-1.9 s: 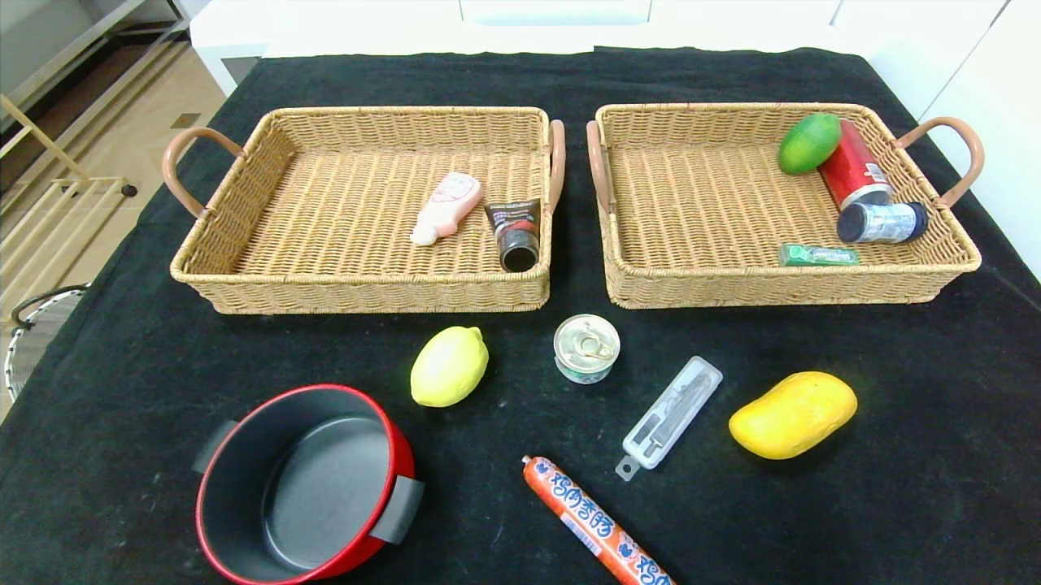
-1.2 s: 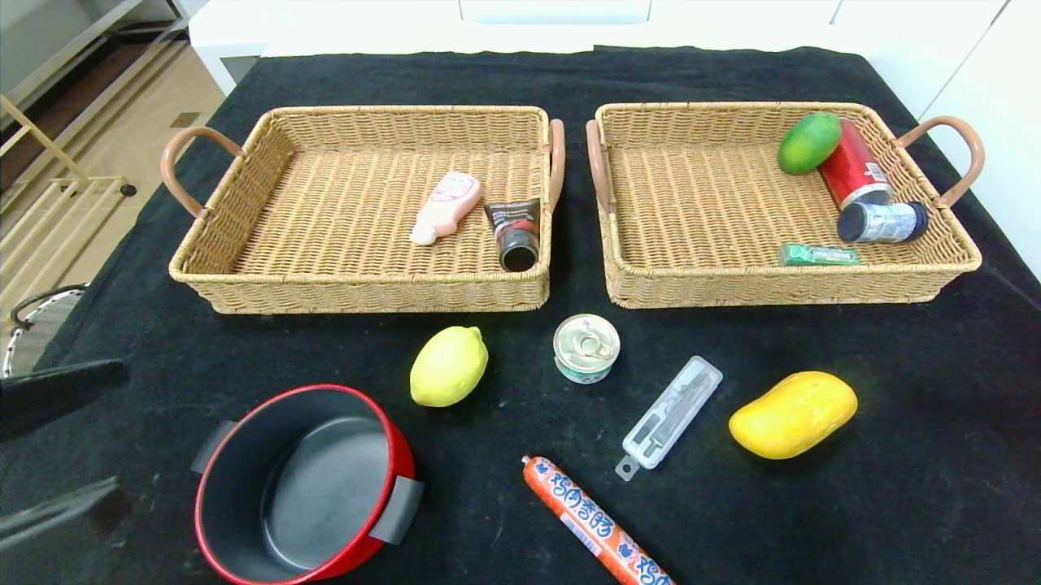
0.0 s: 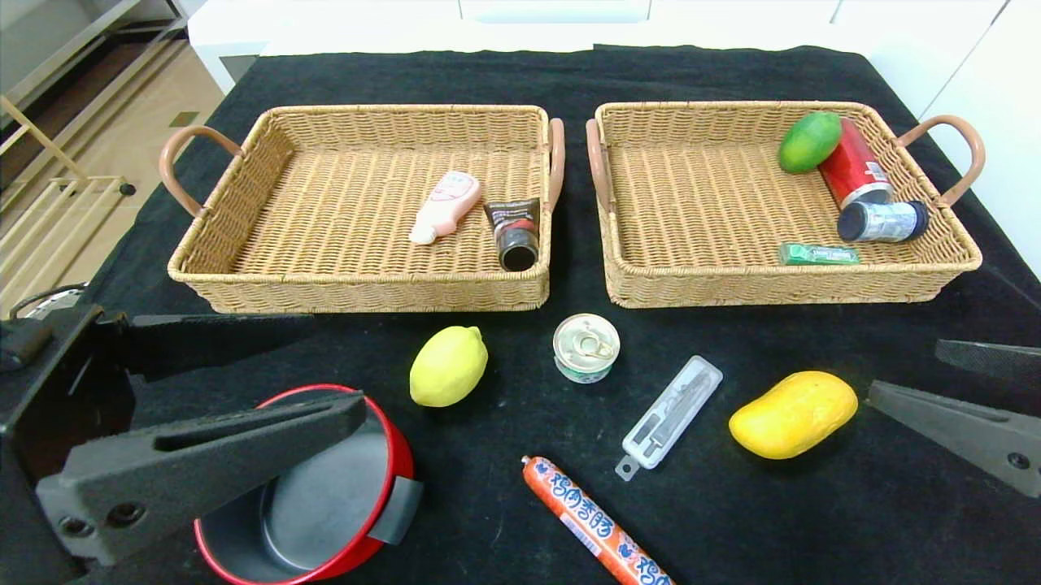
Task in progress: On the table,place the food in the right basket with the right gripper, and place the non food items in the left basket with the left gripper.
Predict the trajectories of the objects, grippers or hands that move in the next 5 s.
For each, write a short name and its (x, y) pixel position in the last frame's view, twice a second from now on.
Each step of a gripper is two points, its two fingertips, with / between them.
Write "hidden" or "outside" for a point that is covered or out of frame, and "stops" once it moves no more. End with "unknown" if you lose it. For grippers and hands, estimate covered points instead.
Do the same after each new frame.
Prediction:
left gripper: (317, 327)/(364, 406) (334, 333)/(408, 404) (335, 333)/(418, 401) (328, 331)/(411, 398) (320, 328)/(403, 395) (318, 328)/(400, 396) (316, 328)/(397, 397) (314, 328)/(394, 397) (311, 329)/(391, 397) stops
right gripper: (935, 349)/(869, 393) (919, 338)/(843, 375) (879, 339)/(838, 379) (826, 346)/(844, 394) (773, 353)/(849, 409) (762, 364)/(847, 423) (752, 375)/(844, 436) (744, 386)/(841, 444) (741, 391)/(839, 448) (743, 393)/(836, 446) (750, 395)/(829, 441)

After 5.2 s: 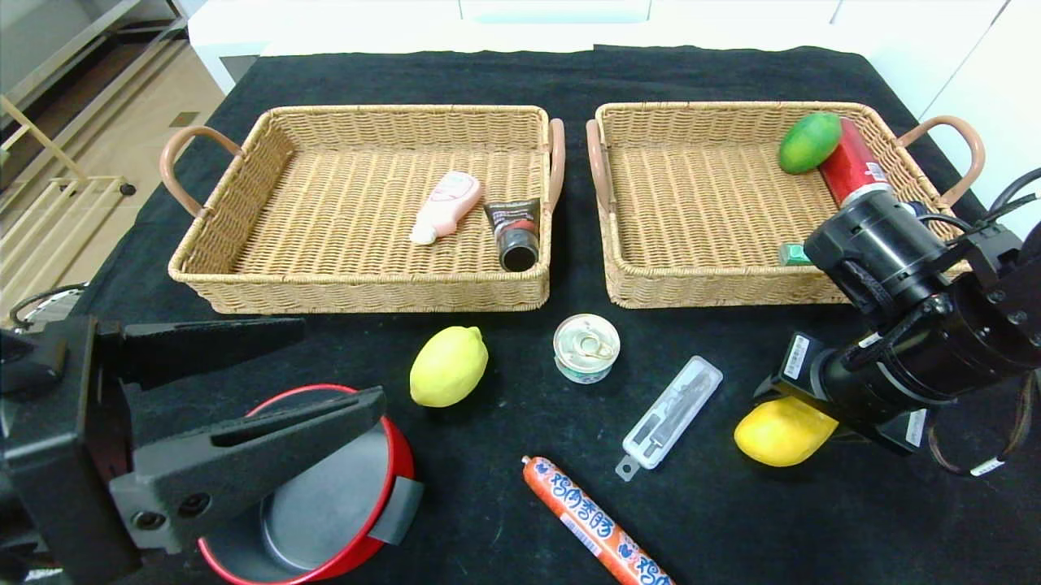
yellow mango: (794, 421) (792, 422) (802, 413) (832, 372) (836, 312) (807, 252) (783, 203) (763, 164) (752, 154) (742, 173) hidden
left gripper: (304, 328)/(382, 398) (300, 326)/(376, 395) (298, 328)/(376, 400) (299, 328)/(376, 404) (297, 327)/(374, 406) (295, 327)/(373, 408) (296, 328)/(374, 412) (298, 331)/(376, 418) (298, 331)/(376, 418) (299, 332)/(377, 420) (283, 325)/(360, 415)
right gripper: (753, 397)/(826, 439) (751, 397)/(825, 439) (760, 384)/(838, 426) (783, 343)/(871, 383) (786, 288)/(875, 322) (764, 232)/(843, 262) (745, 190)/(815, 216) (729, 158)/(792, 182) (720, 152)/(780, 175) (712, 150)/(786, 182) (676, 176)/(767, 209)

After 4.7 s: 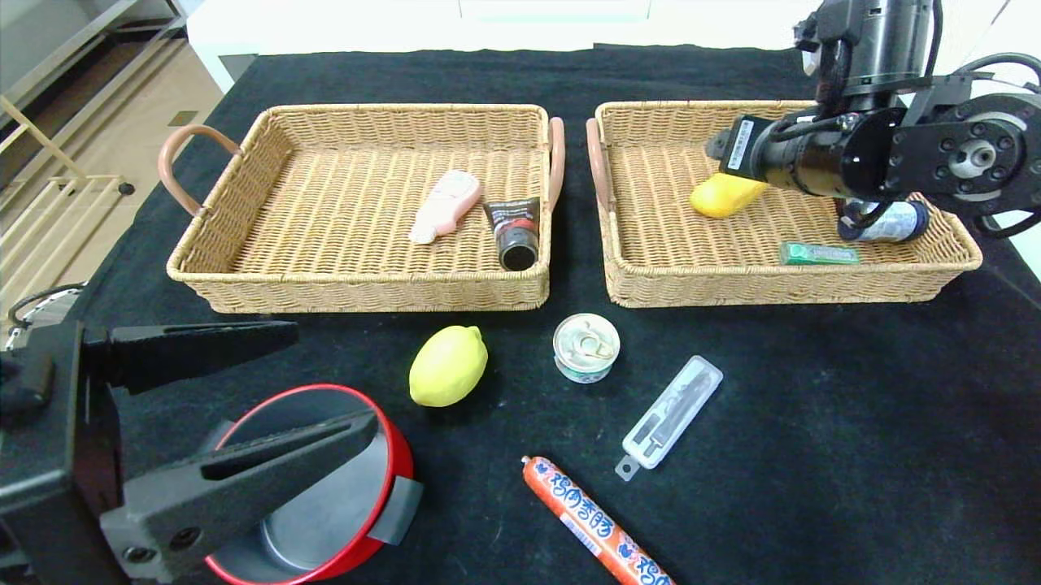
left gripper: (299, 333)/(377, 422) (270, 317)/(345, 409) (240, 301)/(312, 395) (232, 291)/(305, 382) (228, 283)/(301, 372) (228, 283)/(301, 372) (229, 284)/(303, 372) (232, 286)/(306, 373) (237, 290)/(312, 378) stops
right gripper: (706, 148)/(792, 187) (650, 200)/(745, 229) (593, 253)/(698, 271) (553, 296)/(661, 310) (520, 333)/(631, 345) (521, 348)/(631, 356) (524, 353)/(631, 359) (544, 353)/(623, 358) (551, 353)/(620, 357) (550, 348)/(620, 353) (558, 330)/(629, 335)

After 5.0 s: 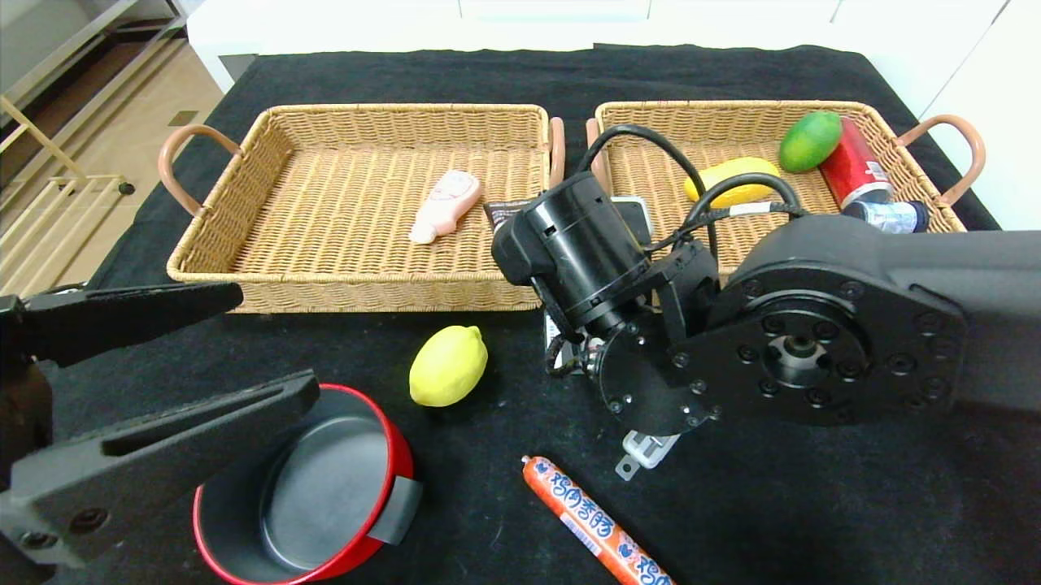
right gripper: (558, 330)/(629, 335) (601, 278)/(674, 285) (634, 232)/(703, 242) (656, 203)/(721, 215) (653, 209)/(716, 220) (648, 213)/(715, 223) (645, 208)/(724, 221) (643, 203)/(732, 219) (635, 235)/(735, 246) (627, 326)/(730, 318) (608, 424)/(708, 393)

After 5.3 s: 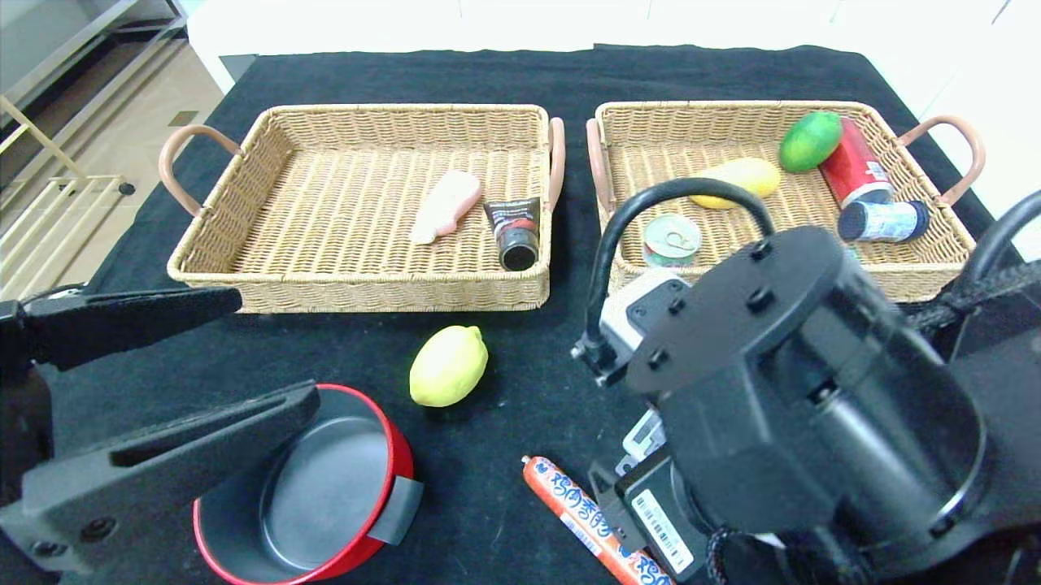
orange wrapped sausage: (600, 528) hidden hidden hidden hidden hidden hidden hidden hidden (706, 432) (764, 325)
left gripper: (241, 297)/(317, 395) (200, 274)/(277, 363) (185, 265)/(262, 354) (187, 267)/(264, 356) (194, 272)/(272, 360) (199, 275)/(277, 363) (200, 276)/(278, 366) (199, 278)/(277, 370) (205, 282)/(285, 375) (214, 287)/(296, 380) (229, 294)/(313, 384)
right gripper: (590, 478)/(688, 435) (566, 542)/(661, 492) (554, 561)/(645, 510) (558, 555)/(638, 509) (566, 551)/(630, 512) (586, 541)/(615, 520) (587, 541)/(616, 520) (595, 544)/(626, 523) (628, 502)/(660, 481) (667, 448)/(701, 429) (740, 325)/(773, 305)

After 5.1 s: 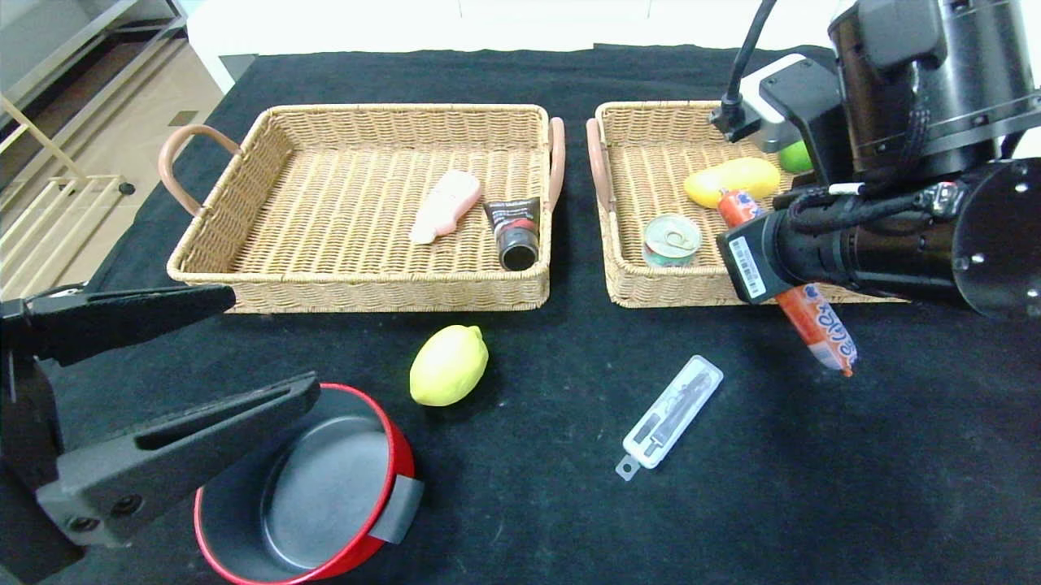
yellow mango: (732, 182) (732, 182) (732, 182) (734, 179) (738, 173) (743, 167) (745, 163) (745, 163) hidden hidden hidden
orange wrapped sausage: (787, 283) (806, 237) (806, 204) (785, 197) (757, 210) (729, 222) (710, 234) stops
left gripper: (234, 296)/(319, 385) (239, 298)/(321, 388) (240, 300)/(323, 389) (242, 301)/(325, 390) (244, 302)/(328, 390) (247, 302)/(331, 390) (249, 304)/(333, 391) (254, 308)/(337, 396) (257, 309)/(340, 399) stops
right gripper: (765, 283)/(797, 263) (782, 238)/(812, 217) (776, 203)/(804, 182) (759, 190)/(792, 166) (740, 192)/(785, 164) (721, 195)/(777, 161) (712, 189)/(775, 157) (706, 207)/(782, 184) (687, 253)/(773, 247) (665, 305)/(760, 318) (652, 336)/(751, 361)

